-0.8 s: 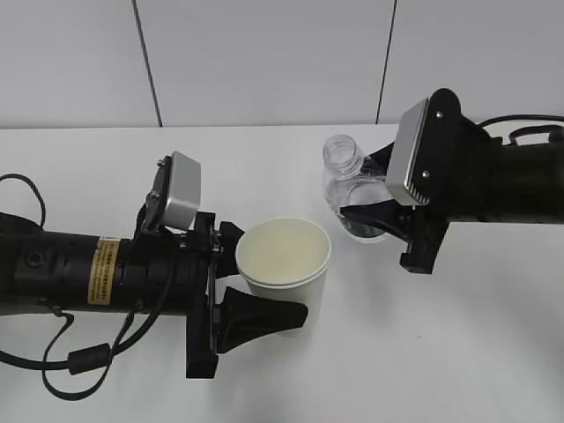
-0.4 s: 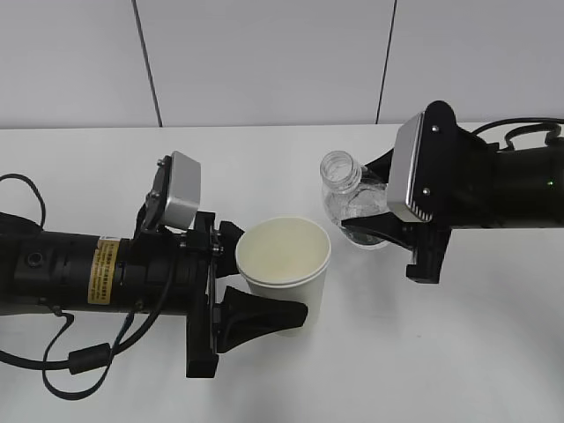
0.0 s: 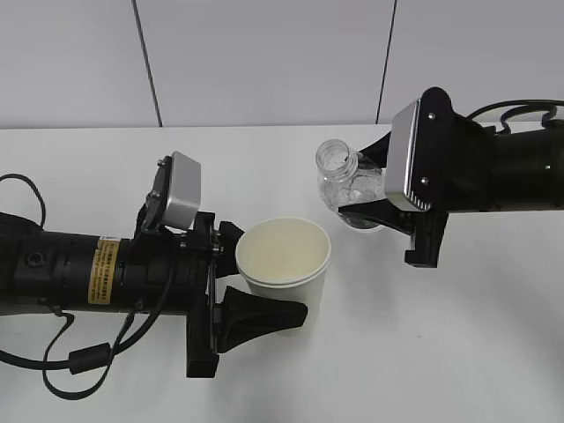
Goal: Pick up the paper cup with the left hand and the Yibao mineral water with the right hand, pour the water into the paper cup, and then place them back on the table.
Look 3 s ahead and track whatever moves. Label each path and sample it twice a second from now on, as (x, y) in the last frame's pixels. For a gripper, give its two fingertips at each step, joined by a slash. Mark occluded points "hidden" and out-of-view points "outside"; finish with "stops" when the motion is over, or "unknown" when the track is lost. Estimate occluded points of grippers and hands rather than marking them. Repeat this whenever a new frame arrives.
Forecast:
clear plastic water bottle: (353, 187) (353, 188) (351, 165) (337, 169) (327, 180) (327, 174) (324, 161)
robot's right gripper: (347, 207)/(352, 166) (347, 209)/(351, 167) (345, 182)/(347, 138) (326, 194)/(323, 148) (328, 201)/(321, 156) (330, 200)/(319, 156) (327, 179)/(314, 135)

